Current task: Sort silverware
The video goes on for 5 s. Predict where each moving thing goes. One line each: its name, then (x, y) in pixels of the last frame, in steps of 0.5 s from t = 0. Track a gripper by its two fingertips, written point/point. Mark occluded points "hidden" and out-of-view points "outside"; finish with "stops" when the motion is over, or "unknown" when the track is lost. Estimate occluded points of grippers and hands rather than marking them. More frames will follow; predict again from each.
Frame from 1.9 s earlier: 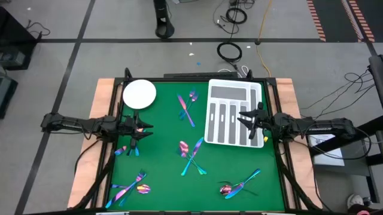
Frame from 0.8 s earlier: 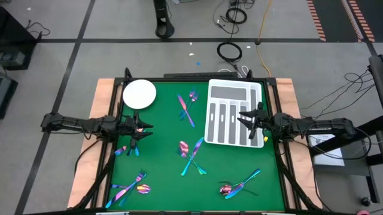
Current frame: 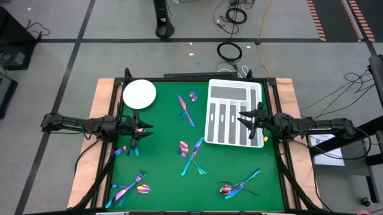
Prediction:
robot's left gripper: (153, 128)/(153, 134) (153, 128)/(153, 134) (153, 128)/(153, 134) (153, 128)/(153, 134) (153, 128)/(153, 134) (153, 128)/(153, 134) (153, 127)/(153, 133) (152, 123)/(151, 129) (149, 117)/(149, 123) (151, 110)/(153, 116) (153, 113)/(154, 118)
robot's right gripper: (237, 118)/(238, 114) (237, 118)/(238, 114) (237, 118)/(238, 114) (237, 118)/(238, 114) (237, 118)/(238, 114) (237, 118)/(239, 113) (237, 118)/(239, 113) (239, 116)/(240, 110) (229, 125)/(229, 118) (202, 108)/(205, 103) (187, 107)/(190, 103)

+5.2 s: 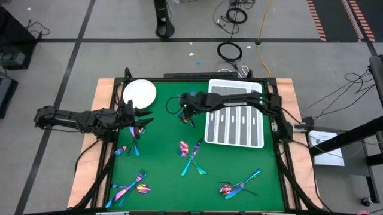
iridescent knife: (186, 110) (186, 110) (186, 110) (185, 108) (181, 102) (215, 90) (237, 108) (244, 119) (243, 122) stops
robot's right gripper: (185, 110)/(188, 106) (186, 113)/(190, 109) (186, 115)/(189, 111) (188, 113)/(188, 113) (184, 105)/(184, 104) (219, 94)/(219, 94) (241, 114)/(241, 114) (243, 125)/(243, 125) (243, 125)/(244, 125) (242, 130)/(246, 131) (239, 132)/(244, 130)

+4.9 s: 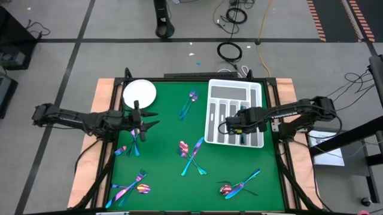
iridescent knife: (242, 185) (242, 185) (242, 185) (242, 185) (242, 185) (242, 185) (242, 183) (241, 181) (240, 162) (239, 139) (238, 115)
robot's left gripper: (159, 114)/(160, 121) (163, 117)/(164, 124) (170, 121)/(171, 127) stops
robot's right gripper: (241, 131)/(246, 130) (231, 139)/(235, 136) (236, 165)/(237, 160) (249, 178)/(246, 173) (248, 181)/(245, 175) (249, 183)/(246, 178) (248, 181)/(247, 180) (248, 182)/(248, 181) (235, 165)/(235, 165) (232, 133)/(232, 133) (238, 120)/(239, 120)

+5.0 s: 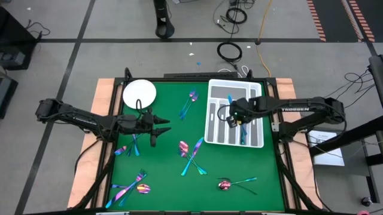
iridescent knife: (238, 115) (240, 117) (243, 120) (245, 122) stops
robot's left gripper: (170, 122)/(171, 128) (170, 122)/(171, 128) (170, 122)/(171, 128) (170, 122)/(171, 128) (170, 122)/(171, 128) (170, 122)/(171, 128) (168, 124)/(169, 130) (166, 124)/(166, 130) (164, 126)/(165, 132) (159, 129)/(161, 134) (161, 132)/(163, 138)
robot's right gripper: (238, 120)/(239, 120) (244, 120)/(245, 120) (244, 125)/(244, 125) (245, 127)/(246, 127) (243, 126)/(247, 127) (236, 123)/(240, 122) (205, 120)/(207, 117) (197, 141)/(197, 137) (182, 157)/(181, 152) (174, 159)/(172, 154) (196, 156)/(194, 152)

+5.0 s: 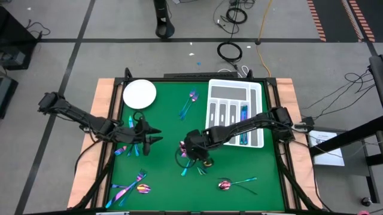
iridescent knife: (193, 156) (193, 156) (193, 156) (193, 156) (192, 156) (192, 156) (191, 156) (191, 156) (191, 155) (191, 150) (190, 146)
robot's right gripper: (196, 156)/(194, 152) (194, 154)/(192, 150) (194, 157)/(191, 153) (193, 158)/(190, 155) (194, 157)/(191, 154) (191, 162)/(188, 159) (193, 157)/(190, 154) (191, 160)/(188, 157) (192, 161)/(189, 158) (192, 158)/(192, 158) (191, 151)/(191, 151)

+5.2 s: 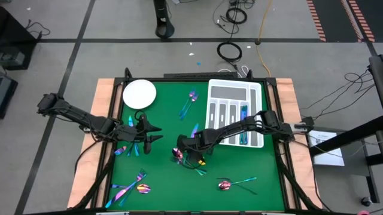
iridescent knife: (190, 144) (193, 138) (196, 135) (197, 134) (196, 134) (196, 134) (196, 135) (195, 136) stops
robot's right gripper: (193, 146)/(193, 146) (196, 140)/(196, 140) (189, 136)/(189, 136) (190, 128)/(191, 128) (192, 132)/(195, 130) (193, 136)/(197, 133) (195, 137)/(199, 135) (191, 135)/(195, 133) (193, 137)/(198, 135) (194, 139)/(197, 136) (193, 138)/(193, 138)

